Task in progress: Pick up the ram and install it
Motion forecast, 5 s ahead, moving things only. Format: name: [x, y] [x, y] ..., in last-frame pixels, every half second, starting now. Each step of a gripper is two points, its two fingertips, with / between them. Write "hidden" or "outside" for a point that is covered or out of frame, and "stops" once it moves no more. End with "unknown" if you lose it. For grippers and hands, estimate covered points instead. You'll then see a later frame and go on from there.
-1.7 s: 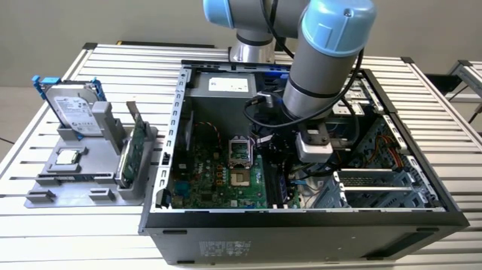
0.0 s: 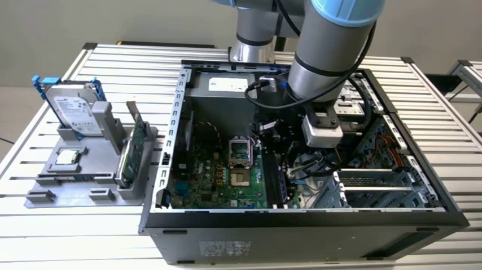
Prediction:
gripper: [264, 158]/[308, 159] [280, 162]/[290, 162] [285, 163]/[285, 163] stops

